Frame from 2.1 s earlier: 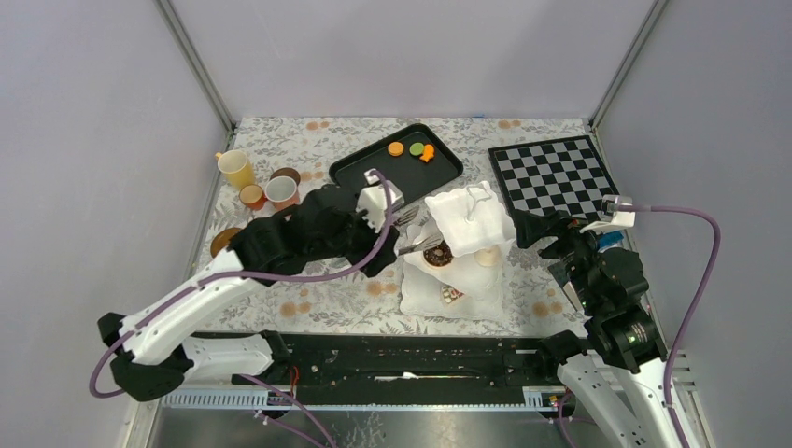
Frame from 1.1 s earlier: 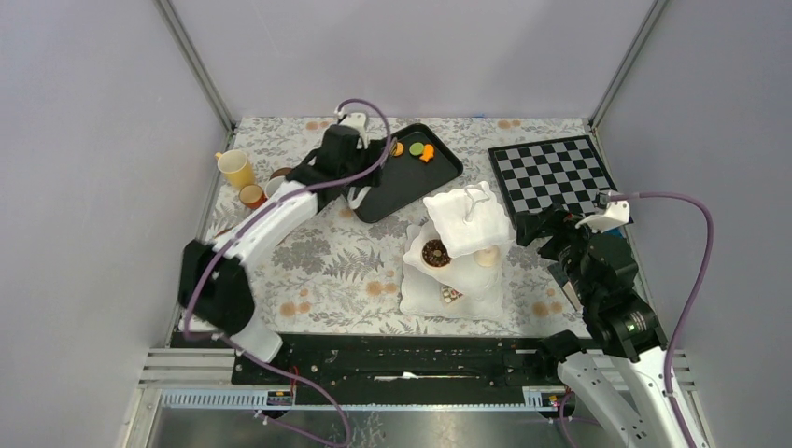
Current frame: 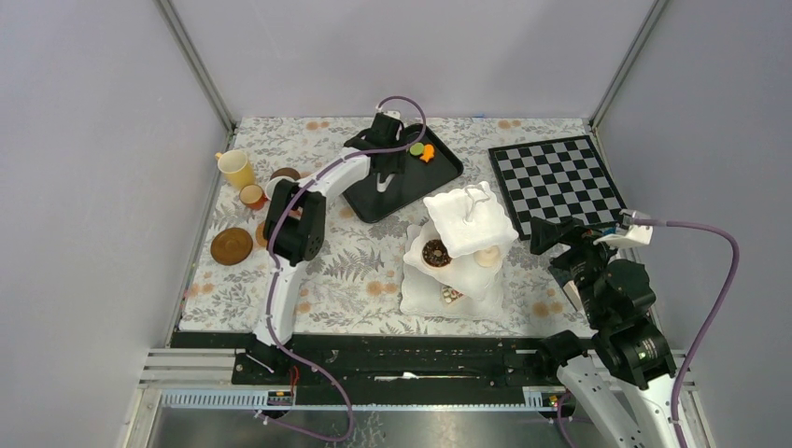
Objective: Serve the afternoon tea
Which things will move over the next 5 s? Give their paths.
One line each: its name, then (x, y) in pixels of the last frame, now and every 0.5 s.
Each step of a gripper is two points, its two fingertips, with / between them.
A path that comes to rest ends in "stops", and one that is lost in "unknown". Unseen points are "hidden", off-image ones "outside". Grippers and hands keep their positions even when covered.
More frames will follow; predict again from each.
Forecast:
metal tongs: (389, 167) (391, 163) (383, 158) (378, 157) (395, 175) (412, 193) (423, 200) (432, 201) (437, 202) (436, 201) (395, 180)
round orange biscuit: hidden hidden hidden hidden hidden (455, 181) (462, 183) (470, 186) (475, 193) (478, 200) (478, 200)
robot's left gripper: (379, 166)/(399, 168) (383, 162)/(400, 164) (383, 162)/(397, 164) (361, 150)/(377, 153) (382, 176)/(396, 188) (407, 195)/(419, 207) (422, 198)/(434, 210) (430, 197)/(442, 210) (436, 202)/(448, 216) (430, 201)/(445, 217) (405, 187)/(421, 201)

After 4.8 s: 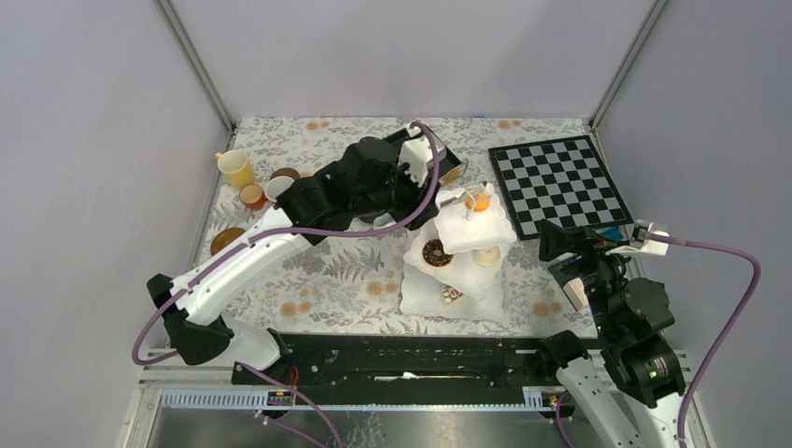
metal tongs: (422, 198) (353, 153) (373, 162) (400, 167) (402, 163) (402, 155) (400, 166) (403, 169) (396, 158) (389, 147) (373, 142)
robot's left gripper: (423, 195)/(438, 211) (349, 157)/(368, 164) (367, 170)/(384, 173) (399, 168)/(413, 169) (394, 169)/(409, 170) (393, 153)/(409, 154) (393, 162)/(408, 163) (396, 165)/(413, 168) (395, 169)/(408, 172) (395, 164)/(407, 166) (368, 133)/(382, 136)
robot's right gripper: (544, 219)/(580, 226) (541, 218)/(576, 225) (533, 214)/(569, 222) (528, 211)/(564, 220) (527, 210)/(562, 221) (527, 210)/(562, 221) (528, 212)/(563, 222) (529, 212)/(563, 222) (529, 213)/(563, 223) (531, 214)/(565, 224) (536, 215)/(571, 223)

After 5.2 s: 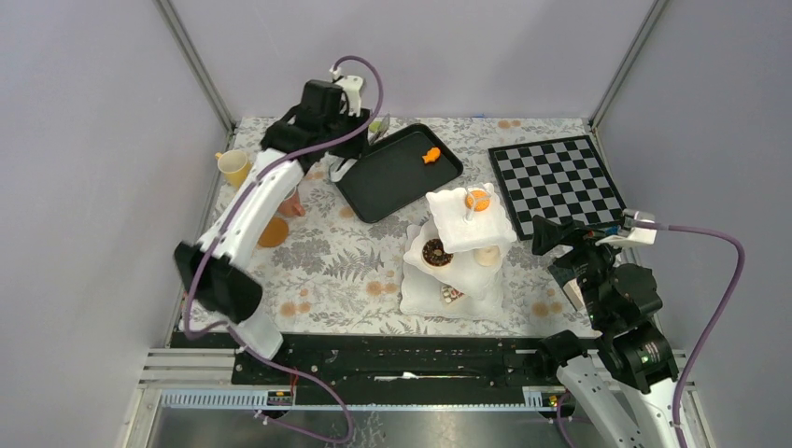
metal tongs: (359, 147) (367, 178) (403, 202) (412, 206) (411, 207) (410, 207) (358, 174) (357, 157) (393, 175) (404, 170) (407, 172)
round green biscuit: (377, 126) (397, 159) (436, 188) (445, 195) (446, 199) stops
robot's left gripper: (354, 144)/(369, 148) (355, 185)/(366, 196) (391, 204)/(400, 216) (401, 208)/(410, 219) (402, 211)/(411, 222) (399, 210)/(410, 224) (355, 185)/(370, 198) (356, 163)/(371, 169) (393, 172)/(406, 180) (401, 168)/(414, 177) (405, 170)/(416, 178)

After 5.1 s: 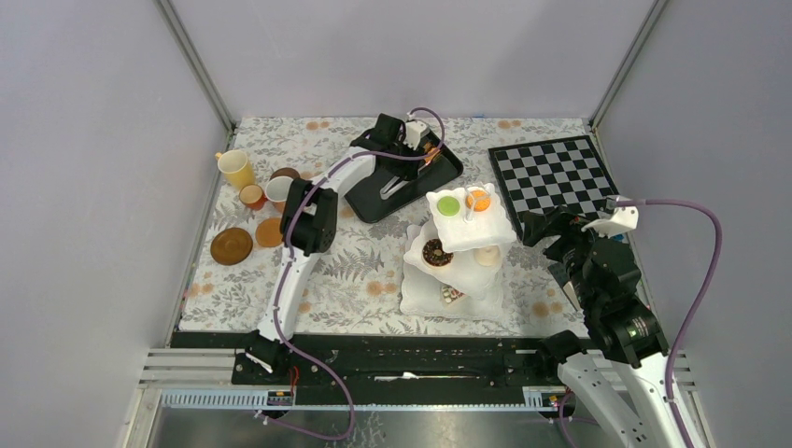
metal tongs: (408, 172) (403, 170) (378, 152) (353, 152) (384, 187) (417, 222) (426, 228) (427, 226) (409, 221) (384, 213) (359, 210)
orange fish-shaped pastry: (429, 153) (423, 155) (395, 135) (369, 134) (407, 173) (446, 212) (456, 225) (454, 233) (450, 236) stops
robot's left gripper: (407, 169)/(417, 176) (401, 167)/(411, 173) (378, 127)/(391, 132) (346, 153)/(361, 159) (381, 211)/(390, 221) (410, 228)/(418, 239) (417, 228)/(426, 238) (415, 225)/(426, 237) (410, 219)/(422, 232) (385, 219)/(398, 236) (333, 190)/(354, 201)

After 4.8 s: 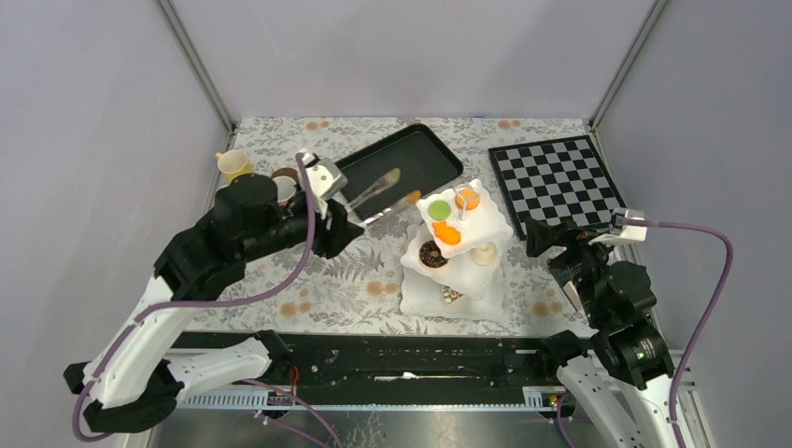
metal tongs: (366, 208) (343, 213) (337, 209) (365, 189) (373, 186) stops
light brown round coaster: hidden (271, 233) (271, 233) (271, 233) (271, 233) (271, 233) (271, 233) (271, 233) (277, 240) (324, 253) (358, 253)
robot's left gripper: (350, 209)/(366, 227) (325, 226)/(344, 229) (330, 223)/(348, 222) (370, 184)/(386, 189) (362, 186)/(383, 194) (315, 164)/(349, 161) (252, 226)/(257, 217) (274, 231)/(276, 226) (282, 245)/(284, 240) (340, 259)/(345, 254) (377, 247)/(381, 242)
robot's right gripper: (530, 218)/(565, 223) (531, 219)/(567, 224) (531, 219)/(566, 224) (534, 220)/(569, 225) (530, 222)/(565, 227) (528, 225)/(562, 228) (520, 229)/(553, 231) stops

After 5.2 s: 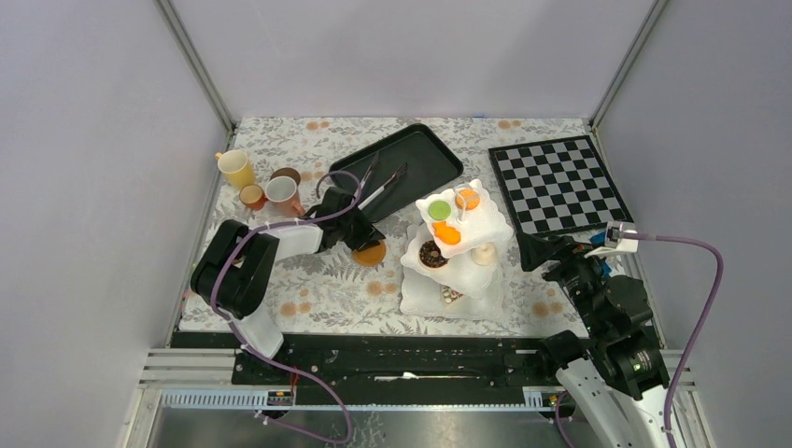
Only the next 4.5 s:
pink mug: (283, 196) (283, 196) (283, 196) (283, 196) hidden hidden hidden (339, 208) (372, 229) (369, 227)
robot's left gripper: (378, 242)/(383, 237) (373, 236)/(378, 231) (373, 230)/(378, 225) (331, 225)/(359, 209) (285, 230)/(310, 205) (287, 222)/(303, 204) (287, 213)/(290, 212) (348, 225)/(350, 228) (361, 239)/(361, 242) (351, 234)/(352, 237)

